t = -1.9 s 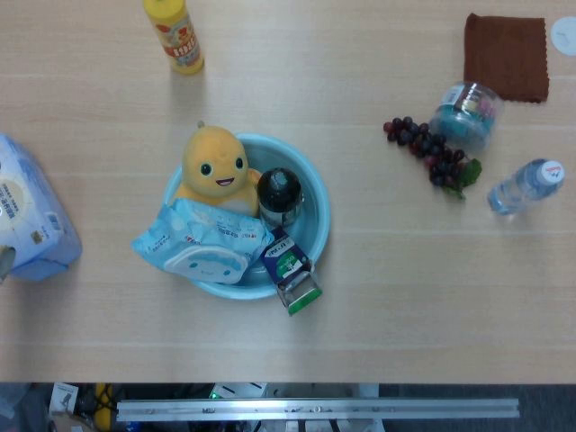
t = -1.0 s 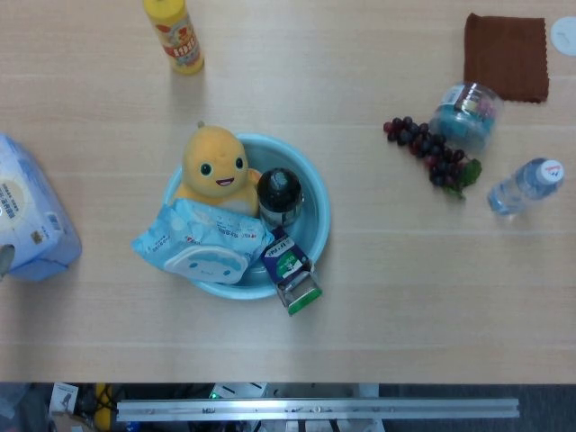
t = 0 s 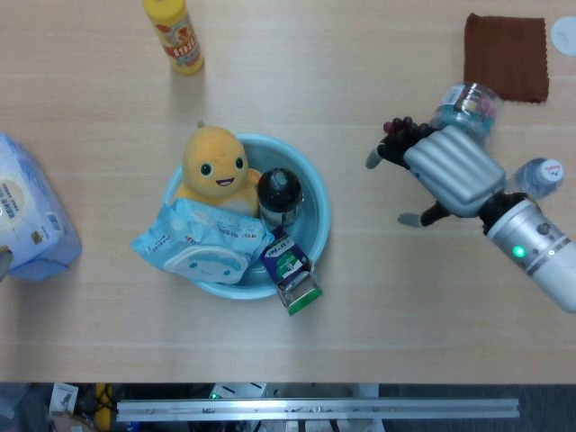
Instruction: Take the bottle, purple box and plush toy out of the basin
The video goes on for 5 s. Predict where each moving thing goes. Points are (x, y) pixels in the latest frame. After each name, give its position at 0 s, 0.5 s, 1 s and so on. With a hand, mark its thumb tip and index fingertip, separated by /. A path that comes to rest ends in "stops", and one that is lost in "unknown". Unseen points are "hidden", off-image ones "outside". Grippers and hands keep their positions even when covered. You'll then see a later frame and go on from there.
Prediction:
dark bottle: (280, 200) (280, 200) (280, 200) (280, 200) (280, 200) (277, 194) (316, 153) (376, 118) (386, 118) (365, 119) (366, 122)
right robot hand: (400, 219)/(370, 165) (350, 216)/(310, 155) (321, 214)/(280, 158) (297, 217)/(266, 166) (288, 217)/(265, 172) (282, 215)/(261, 167) (320, 176)/(300, 124) (377, 142)/(363, 89) (383, 139)/(374, 88) (362, 139)/(354, 90) (368, 140)/(356, 86)

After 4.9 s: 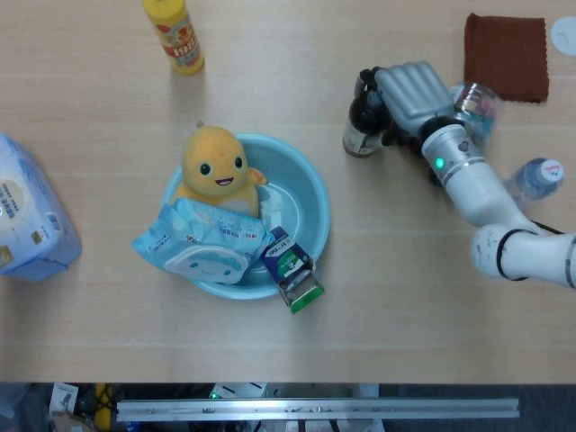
purple toothpaste box: (291, 267) (291, 267) (291, 267) (291, 267) (291, 267) (289, 267) (285, 260) (317, 220) (409, 186) (430, 194) (434, 191)
blue wet wipes pack: (204, 241) (204, 241) (204, 241) (204, 241) (204, 241) (205, 241) (207, 241) (216, 239) stops
right robot hand: (367, 142)/(357, 95) (373, 131)/(350, 52) (352, 202)/(302, 122) (343, 268)/(272, 197) (329, 300)/(266, 246) (310, 293)/(266, 256) (297, 276)/(266, 249) (328, 236)/(302, 210) (414, 204)/(394, 180) (436, 208)/(421, 190) (455, 184)/(429, 133)

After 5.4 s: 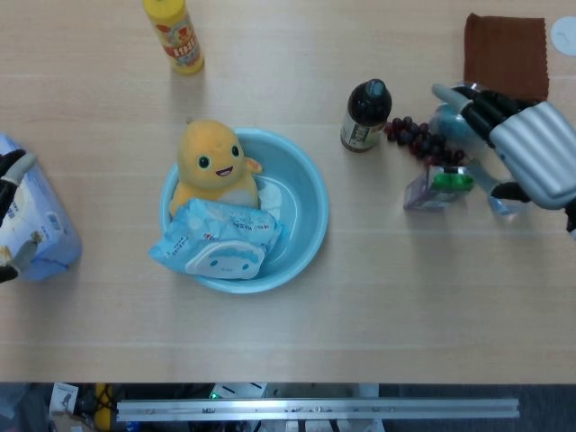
purple toothpaste box: (436, 188) (431, 240) (424, 274) stops
yellow plush toy: (214, 176) (214, 176) (214, 176) (214, 176) (214, 177) (215, 181) (217, 183) (206, 155) (166, 109) (134, 102) (141, 102)
blue wet wipes pack: (218, 239) (218, 239) (218, 239) (218, 239) (219, 239) (224, 243) (248, 236) (259, 222) (239, 213) (230, 208) (230, 208)
left robot hand: (32, 244)/(34, 157) (92, 218)/(104, 132) (161, 202)/(191, 120) (201, 192)/(236, 114) (210, 183)/(243, 114) (213, 188)/(241, 131) (219, 185)/(237, 141) (203, 152)/(213, 111) (153, 108)/(156, 62) (113, 110)/(115, 53) (93, 141)/(101, 58)
right robot hand: (471, 165)/(435, 88) (509, 161)/(482, 81) (526, 161)/(505, 80) (533, 160)/(512, 78) (540, 158)/(520, 77) (547, 159)/(528, 79) (550, 158)/(533, 77) (550, 158)/(534, 76) (550, 161)/(535, 80) (560, 164)/(547, 82) (574, 166)/(567, 83)

